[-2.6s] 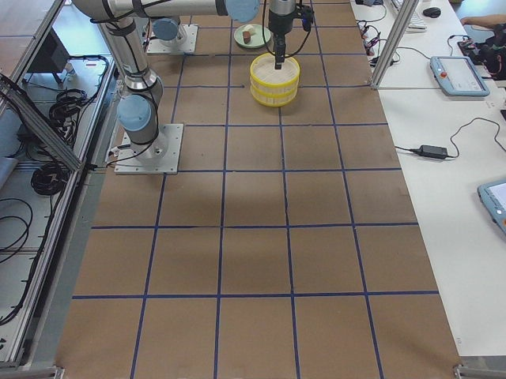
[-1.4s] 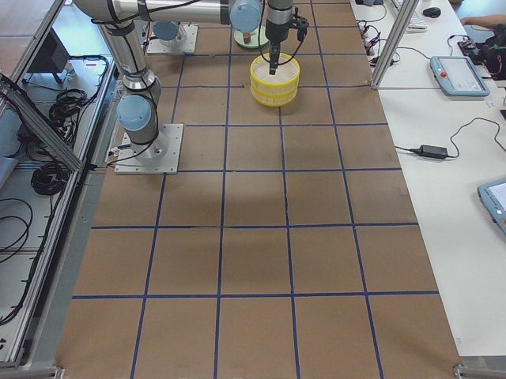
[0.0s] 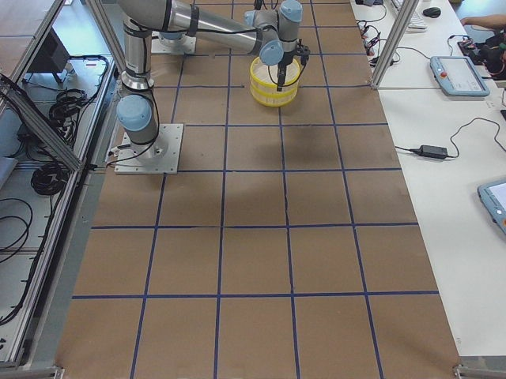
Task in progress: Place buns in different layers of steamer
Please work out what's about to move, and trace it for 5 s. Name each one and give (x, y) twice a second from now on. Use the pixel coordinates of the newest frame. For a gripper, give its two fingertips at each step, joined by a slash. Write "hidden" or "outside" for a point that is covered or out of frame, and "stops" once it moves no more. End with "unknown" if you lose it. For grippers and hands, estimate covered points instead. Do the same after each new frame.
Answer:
yellow steamer layer: (274, 74) (277, 73) (279, 71) (284, 82) (289, 100) (289, 109) (289, 114) (289, 114) (289, 114) (289, 109) (290, 100)
robot's left gripper: (257, 13)/(256, 23) (254, 20)/(254, 30) (252, 25)/(252, 31) (262, 13)/(262, 14) outside outside (275, 8)/(275, 8) (286, 34)/(286, 34) (278, 56)/(278, 57) (273, 60)/(275, 64) (277, 26)/(280, 36)
robot's right gripper: (277, 80)/(277, 92) (274, 86)/(274, 92) (275, 87)/(275, 89) (284, 91)/(284, 93) (292, 121)/(293, 122) (292, 128)/(292, 130) (291, 128)/(291, 130) (291, 128)/(291, 130) (291, 128)/(291, 130) (291, 128)/(291, 130) (291, 118)/(291, 120)

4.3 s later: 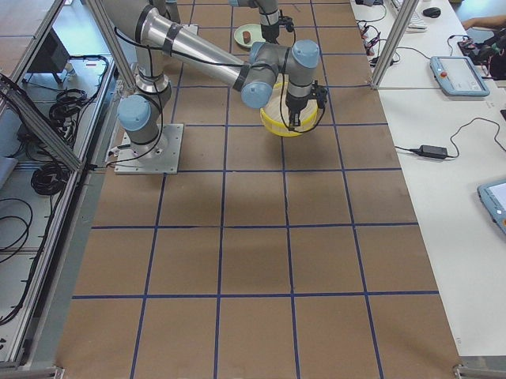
yellow steamer layer: (289, 114) (290, 104) (288, 89) (282, 70) (276, 73) stops
robot's left gripper: (273, 62)/(274, 64) (275, 48)/(277, 57) outside/(277, 9) outside outside outside outside/(248, 6) (242, 8)/(245, 17) (242, 15)/(246, 24) (246, 22)/(249, 32) (248, 25)/(250, 35)
robot's right gripper: (291, 128)/(292, 130) (291, 127)/(291, 128) (287, 100)/(287, 101) (274, 80)/(274, 81) (271, 86)/(271, 87) (270, 86)/(270, 87) (270, 85)/(269, 86) (270, 86)/(270, 87) (270, 87)/(269, 88) (271, 81)/(268, 91) (281, 81)/(278, 92)

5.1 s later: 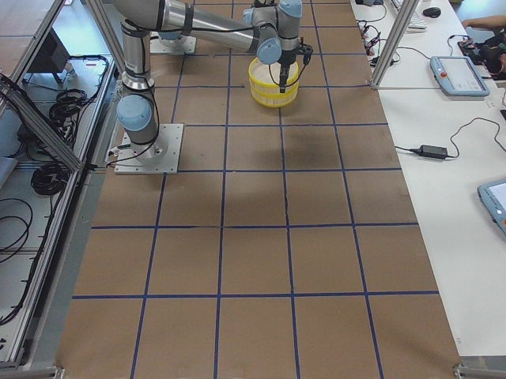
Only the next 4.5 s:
brown bun: hidden hidden (257, 25) hidden hidden hidden (275, 79) stops
robot's left gripper: (247, 25)/(250, 36) (242, 32)/(244, 39) (251, 28)/(251, 31) (262, 8)/(262, 10) (267, 25)/(268, 26) (278, 50)/(280, 51) (278, 47)/(284, 51) (278, 11)/(279, 19) outside outside
robot's right gripper: (285, 81)/(282, 92) (307, 73)/(306, 86) (300, 52)/(299, 66) (282, 45)/(282, 60) (280, 47)/(279, 61) stops

